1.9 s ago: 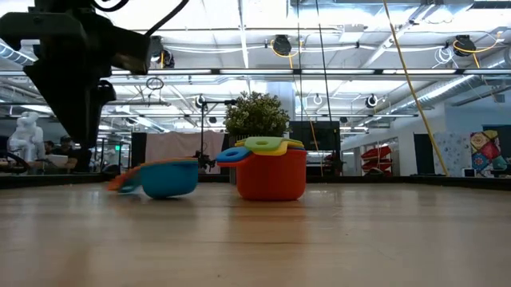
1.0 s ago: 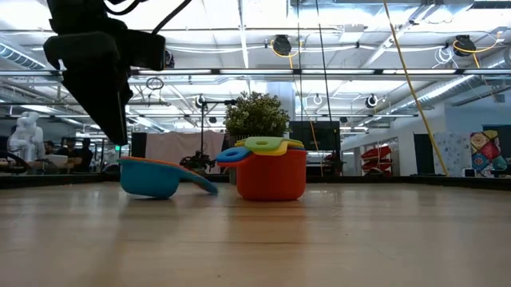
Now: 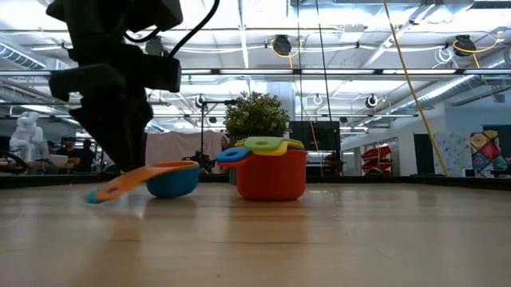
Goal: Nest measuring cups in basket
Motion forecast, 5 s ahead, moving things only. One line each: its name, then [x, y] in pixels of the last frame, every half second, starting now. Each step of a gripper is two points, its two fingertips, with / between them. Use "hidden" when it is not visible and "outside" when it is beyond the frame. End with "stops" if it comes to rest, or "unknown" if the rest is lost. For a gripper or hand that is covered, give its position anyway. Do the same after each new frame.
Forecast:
teal measuring cup: [164, 182] [166, 181] [168, 179] [168, 179] [168, 179] [168, 179] [165, 180] [159, 180] [154, 181] [139, 179] [138, 142]
orange measuring cup: [152, 175] [164, 174] [176, 172] [176, 172] [176, 172] [176, 172] [173, 172] [168, 173] [163, 173] [151, 173] [148, 134]
robot's left gripper: [141, 168]/[129, 171] [132, 166]/[114, 177] [138, 156]/[126, 167] [122, 143]/[110, 155] [154, 128]/[155, 130] [151, 145]/[163, 143] [153, 160]/[159, 160] [151, 171]/[154, 173] [146, 184]/[145, 187] [128, 184]/[128, 184] [140, 147]/[140, 147]

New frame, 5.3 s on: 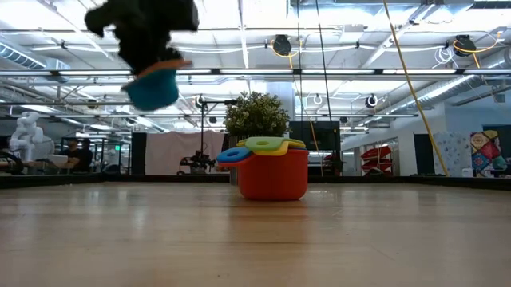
red measuring cup: [271, 175] [271, 175] [271, 175] [267, 175] [263, 175] [260, 175] [257, 175] [252, 175] stops
blue measuring cup: [263, 163] [263, 163] [263, 163] [261, 163] [258, 163] [256, 163] [255, 163] stops
yellow measuring cup: [271, 158] [271, 158] [271, 158] [267, 158] [263, 157] [260, 157] stops
green measuring cup: [271, 151] [271, 151] [271, 151] [268, 151] [265, 151] [262, 151] stops
teal measuring cup: [152, 89] [196, 92] [240, 86] [246, 101] [252, 116] [257, 130] [256, 136] [255, 147] stops
orange measuring cup: [157, 77] [197, 83] [241, 77] [247, 92] [253, 108] [259, 122] [259, 128] [255, 140] stops
robot's left gripper: [168, 100]/[167, 99] [215, 83]/[214, 83] [255, 88]/[254, 88] [267, 95]/[266, 96] [273, 118]/[272, 118] [271, 128]/[270, 129] [265, 130]/[261, 131] [265, 131]/[256, 131] [266, 121]/[252, 123] [235, 63]/[221, 61] outside
robot's right gripper: outside outside outside outside outside outside outside outside outside outside [387, 47]/[371, 57]

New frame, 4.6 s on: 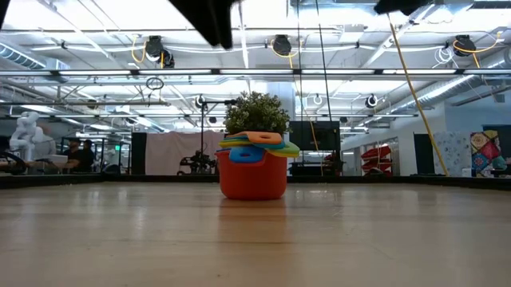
blue measuring cup: [251, 163] [251, 163] [251, 163] [251, 163] [251, 163] [250, 163] [245, 163] [238, 163] stops
yellow measuring cup: [257, 158] [257, 158] [257, 158] [257, 158] [257, 158] [256, 158] [251, 158] [245, 158] stops
green measuring cup: [259, 152] [259, 152] [259, 152] [259, 152] [259, 152] [258, 152] [251, 152] [245, 152] stops
teal measuring cup: [255, 147] [255, 147] [255, 147] [255, 147] [255, 147] [254, 147] [250, 147] [244, 147] stops
orange measuring cup: [255, 141] [255, 141] [255, 141] [255, 141] [255, 141] [255, 141] [249, 141] [242, 141] [238, 142] stops
robot's left gripper: [227, 47]/[214, 44] outside outside outside [136, 43]/[136, 42] [135, 40]/[135, 40] [134, 40]/[134, 39] [134, 40]/[133, 39] [93, 88]/[93, 87] outside outside
robot's right gripper: outside/[374, 6] [382, 62]/[367, 71] [349, 115]/[345, 116] [337, 117]/[337, 117] [318, 169]/[318, 169] [308, 201]/[308, 201] [288, 168]/[288, 168] [282, 152]/[282, 152] [306, 166]/[306, 166] [327, 168]/[327, 168] [339, 138]/[339, 138]

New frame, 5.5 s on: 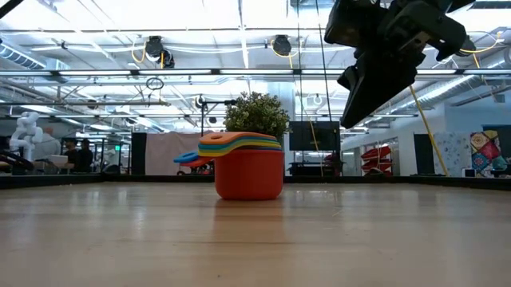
purple measuring cup: hidden hidden hidden [24, 127] [164, 66] [216, 83] [232, 93] [234, 119] [234, 136] stops
robot's left gripper: outside outside outside [41, 138]/[40, 137] [175, 78]/[175, 77] [221, 93]/[221, 92] [229, 106]/[229, 106] [240, 123]/[242, 122] [235, 129]/[241, 124] [242, 49]/[244, 43] outside
robot's right gripper: [341, 124]/[341, 124] [348, 125]/[348, 125] [354, 124]/[354, 124] [352, 124]/[352, 124] [353, 125]/[353, 125] [360, 127]/[360, 127] [380, 123]/[380, 123] [392, 116]/[392, 116] [395, 114]/[395, 114] [367, 105]/[359, 106] [328, 98]/[311, 96]

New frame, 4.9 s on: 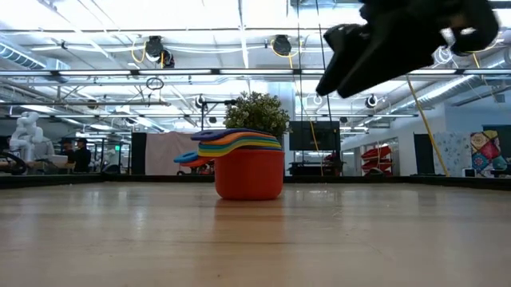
red measuring cup: [245, 174] [245, 174] [245, 174] [245, 174] [246, 174] [248, 174] [251, 174] [260, 174] [290, 174] [332, 174] [356, 175]
blue measuring cup: [236, 163] [236, 163] [236, 163] [236, 163] [236, 163] [239, 163] [241, 163] [250, 163] [281, 163] [324, 163] [347, 163]
yellow measuring cup: [242, 158] [242, 158] [242, 158] [242, 158] [243, 158] [245, 158] [248, 158] [256, 159] [288, 159] [332, 158] [357, 157]
green measuring cup: [242, 152] [242, 152] [242, 152] [242, 152] [243, 152] [245, 153] [247, 153] [256, 153] [287, 153] [331, 152] [357, 151]
teal measuring cup: [240, 147] [240, 147] [240, 147] [240, 147] [241, 148] [243, 148] [245, 148] [254, 149] [286, 148] [331, 147] [356, 146]
orange measuring cup: [238, 142] [238, 142] [238, 142] [238, 142] [239, 142] [241, 142] [244, 143] [253, 143] [284, 143] [328, 141] [354, 140]
purple measuring cup: [234, 136] [234, 136] [234, 136] [234, 136] [235, 136] [237, 136] [238, 136] [247, 136] [278, 136] [320, 134] [345, 133]
robot's left gripper: outside outside [141, 30]/[143, 27] outside outside outside outside outside outside outside outside
robot's right gripper: [335, 90]/[317, 90] [307, 124]/[289, 118] [278, 122]/[253, 108] [246, 121]/[220, 88] [280, 150]/[246, 120] [288, 168]/[255, 145] [303, 187]/[267, 163] [327, 192]/[287, 169] [382, 195]/[330, 179] [453, 196]/[382, 182] [430, 137]/[367, 135]

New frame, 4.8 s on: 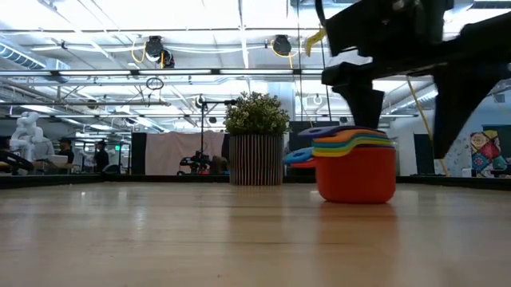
red measuring cup: [352, 175] [361, 175] [372, 175] [385, 173] [392, 172] [394, 173] [393, 173] [393, 173] [395, 171] [404, 169] [405, 174]
blue measuring cup: [343, 163] [353, 163] [363, 165] [375, 167] [384, 162] [385, 163] [385, 163] [385, 163] [388, 162] [396, 160] [397, 164]
yellow measuring cup: [353, 157] [363, 157] [370, 160] [376, 163] [383, 157] [384, 157] [384, 157] [384, 158] [386, 157] [393, 155] [395, 159]
green measuring cup: [353, 151] [362, 151] [369, 155] [373, 159] [381, 151] [382, 151] [382, 152] [382, 153] [384, 152] [390, 151] [393, 154]
teal measuring cup: [352, 147] [362, 146] [367, 150] [370, 155] [378, 147] [380, 147] [380, 147] [380, 148] [381, 147] [388, 146] [390, 149]
orange measuring cup: [350, 140] [359, 140] [365, 145] [367, 152] [375, 143] [377, 143] [377, 143] [377, 144] [378, 143] [384, 142] [386, 145]
purple measuring cup: [341, 133] [351, 133] [357, 139] [360, 148] [371, 139] [374, 138] [374, 139] [374, 140] [375, 139] [380, 138] [383, 140]
robot's right gripper: [453, 172]/[381, 163] [406, 125]/[352, 122] [398, 110]/[339, 107] [401, 148]/[335, 135] [389, 145]/[328, 129] [367, 147]/[323, 132] [376, 165]/[335, 152] [371, 174]/[333, 160] [359, 170]/[341, 163] [356, 170]/[336, 163] [360, 172]/[333, 162]

